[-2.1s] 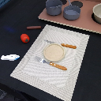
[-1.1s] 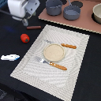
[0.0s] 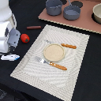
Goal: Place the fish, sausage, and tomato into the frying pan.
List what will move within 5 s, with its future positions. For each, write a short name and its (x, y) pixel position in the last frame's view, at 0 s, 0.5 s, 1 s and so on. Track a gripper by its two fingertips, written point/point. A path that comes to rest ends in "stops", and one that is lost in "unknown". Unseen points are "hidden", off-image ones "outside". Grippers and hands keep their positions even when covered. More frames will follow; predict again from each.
white and blue toy fish: (10, 57) (10, 57) (10, 57) (10, 57) (10, 58) (11, 57) (18, 47) (35, 31) (49, 18) (59, 10) (67, 6)
gripper: (9, 51)/(13, 39) (7, 57)/(11, 45) (8, 60)/(11, 48) (7, 61)/(11, 50) (8, 60)/(10, 54) (8, 58)/(9, 54) (18, 46)/(19, 43) (34, 28)/(35, 25) (48, 18)/(48, 15) (59, 9)/(58, 6) (66, 5)/(65, 3)

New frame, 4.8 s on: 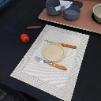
white and blue toy fish: (64, 6) (71, 5) (72, 8) (73, 12) (73, 14) stops
gripper: (63, 6)/(63, 4) (70, 5)/(69, 3) (74, 7)/(74, 4) (73, 9)/(72, 6) (72, 11)/(71, 4) (70, 2)/outside outside (55, 2)/outside (46, 10)/(55, 3) (37, 16)/(49, 12) (28, 25)/(41, 22)

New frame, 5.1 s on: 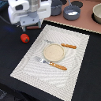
red tomato: (25, 38) (25, 38) (25, 38) (25, 39) (24, 39) (35, 30) (47, 16) (61, 4) (70, 3) (76, 5) (73, 9)
gripper: (25, 28)/(39, 25) (17, 35)/(31, 32) (17, 37)/(30, 34) (18, 40)/(30, 37) (21, 40)/(28, 38) (31, 31)/(38, 29) (43, 18)/(50, 15) (57, 5)/(63, 1) (67, 5)/(72, 1) (74, 7)/(78, 3) (72, 9)/(76, 5)

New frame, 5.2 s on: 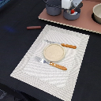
gripper: (71, 11)/(76, 5) (71, 9)/(78, 3) (72, 1)/outside (64, 2)/outside (57, 8)/(66, 3) (51, 14)/(61, 9) (45, 21)/(55, 16) (41, 23)/(50, 19) (37, 25)/(44, 18) (36, 25)/(40, 18) (35, 27)/(36, 19)

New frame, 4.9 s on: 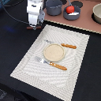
brown sausage: (34, 28) (34, 28) (34, 28) (34, 28) (30, 24) (26, 20) (27, 14) (34, 7) (39, 0) (49, 0) (62, 2)
gripper: (35, 27)/(37, 19) (34, 27)/(33, 20) (35, 29)/(34, 22) (35, 30)/(34, 22) (35, 29)/(35, 26) (29, 24)/(29, 22) (27, 14)/(27, 12) (35, 5)/(35, 4) outside outside outside

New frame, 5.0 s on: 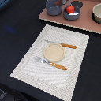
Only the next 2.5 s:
brown sausage: (62, 2) (70, 5) (73, 8) (73, 10) (73, 12) (72, 12)
gripper: outside (72, 3)/(71, 2) (78, 8)/(77, 6) (76, 9)/(75, 7) (75, 10)/(74, 8) (79, 5)/outside

